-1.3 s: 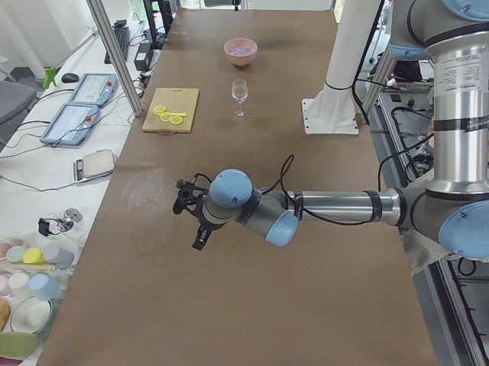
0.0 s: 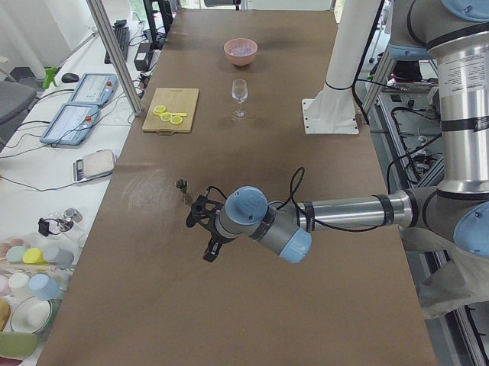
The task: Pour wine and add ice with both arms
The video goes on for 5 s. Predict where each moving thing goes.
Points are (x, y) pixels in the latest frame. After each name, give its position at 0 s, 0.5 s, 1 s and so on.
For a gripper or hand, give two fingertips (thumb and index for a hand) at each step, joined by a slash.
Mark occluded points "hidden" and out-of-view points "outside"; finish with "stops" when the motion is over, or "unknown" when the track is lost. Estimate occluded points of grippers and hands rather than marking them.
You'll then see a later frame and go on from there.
robot's left gripper: (208, 253)/(220, 228) (208, 250)/(218, 224) (196, 228)/(207, 202) (180, 210)/(195, 191) (174, 199)/(190, 181) (175, 194)/(188, 177) (181, 189)/(192, 173) (184, 193)/(193, 176) (181, 194)/(189, 176) stops

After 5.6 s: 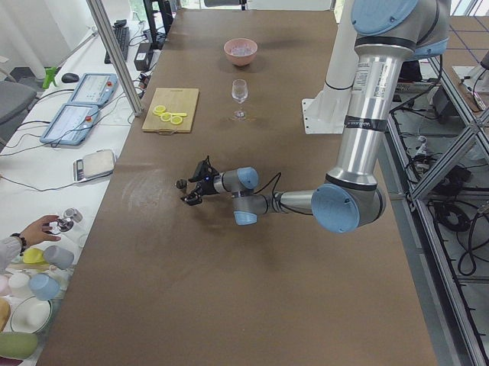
steel jigger: (184, 191) (184, 191) (184, 191) (184, 191) (184, 191) (182, 190) (180, 185) (178, 172) (183, 154) (190, 135) (197, 117)
human hand: (60, 239)/(60, 218) (64, 230)/(57, 216) outside outside outside outside outside outside outside outside outside
robot's left gripper: (182, 199)/(189, 182) (181, 197)/(187, 181) (180, 197)/(186, 182) (180, 197)/(185, 183) (179, 195)/(182, 185) (177, 194)/(180, 186) (176, 190)/(178, 184) (173, 177)/(176, 172) (171, 154)/(174, 149) (175, 136)/(179, 132) (190, 118)/(194, 116)

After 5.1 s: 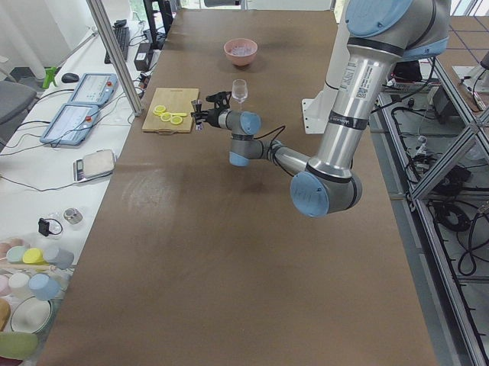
steel jigger: (198, 114) (204, 102) (211, 90) (218, 88) (225, 85) (230, 83) (230, 80) (229, 80) (227, 81) (226, 78) (225, 75)
robot's left gripper: (191, 116)/(196, 114) (200, 99)/(205, 98) (206, 91)/(210, 90) (209, 91)/(213, 90) (216, 86)/(219, 87) (225, 84)/(228, 85) (224, 80)/(227, 82) (221, 80)/(223, 83) (220, 79)/(222, 83) (220, 79)/(222, 83) (220, 73)/(222, 76)

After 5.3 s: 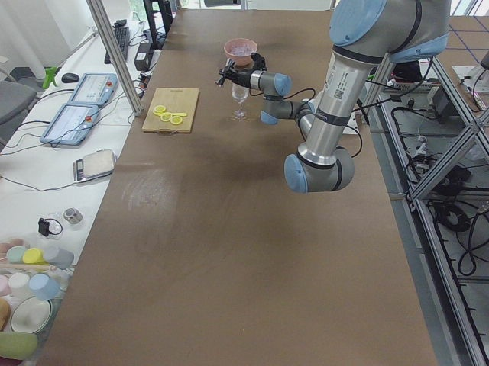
steel jigger: (225, 72) (218, 80) (210, 92) (197, 116) (185, 139) (174, 160) (166, 176) (165, 175) stops
robot's left gripper: (219, 73)/(221, 76) (212, 76)/(215, 76) (206, 92)/(208, 91) (194, 114)/(196, 112) (175, 147)/(178, 144) (164, 175)/(166, 171) (163, 184)/(165, 180) (163, 184)/(165, 180) (162, 183)/(164, 178) (159, 180)/(161, 176) (158, 180)/(160, 176)
robot's right gripper: (234, 4)/outside (234, 4)/outside (235, 10)/(236, 5) (236, 18)/(236, 12) (238, 28)/(237, 21) (243, 37)/(240, 29) (242, 45)/(239, 38) (239, 50)/(237, 44) (241, 51)/(239, 47) (241, 50)/(241, 49) (238, 45)/(238, 45)

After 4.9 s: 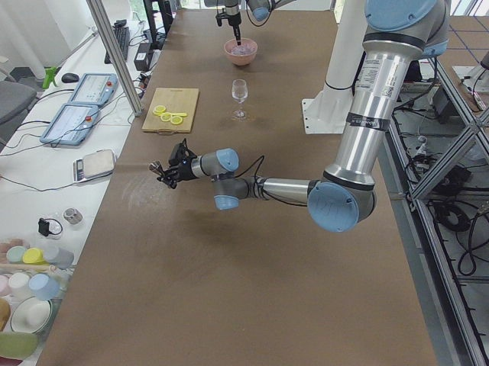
steel jigger: (161, 173) (159, 183) (158, 190) (159, 190) (161, 190) (162, 192) (165, 195) (169, 197) stops
robot's left gripper: (158, 180)/(160, 176) (158, 189)/(159, 185) (153, 196)/(154, 191) (154, 192)/(155, 188) (156, 195)/(157, 191) (158, 197)/(159, 193) (160, 199)/(161, 194) (161, 200)/(165, 186) (171, 204)/(176, 189) (183, 209)/(189, 194) (183, 209)/(190, 193)
robot's right gripper: (238, 46)/(238, 46) (237, 44)/(237, 43) (237, 44)/(236, 38) stops

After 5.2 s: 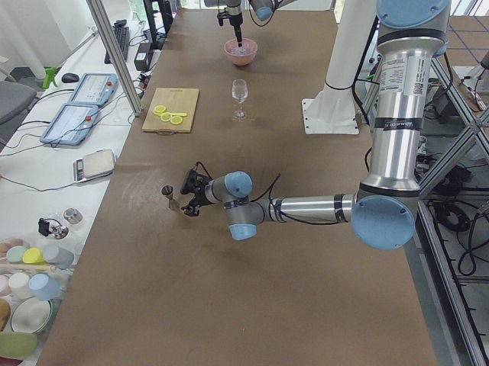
robot's left gripper: (183, 209)/(189, 193) (182, 207)/(189, 191) (182, 208)/(189, 191) (181, 207)/(188, 191) (179, 203)/(186, 187) (178, 203)/(185, 186) (181, 204)/(187, 186) (183, 217)/(192, 192) (182, 236)/(189, 210) (185, 243)/(191, 217) (184, 244)/(190, 217)
robot's right gripper: (239, 47)/(237, 40) (242, 51)/(240, 43) (242, 52)/(241, 46) (243, 52)/(241, 47) (243, 52)/(242, 49) (240, 47)/(239, 45) (231, 42)/(230, 40) (229, 51)/(229, 50) (236, 66)/(236, 64) (242, 75)/(243, 73) (240, 79)/(240, 77)

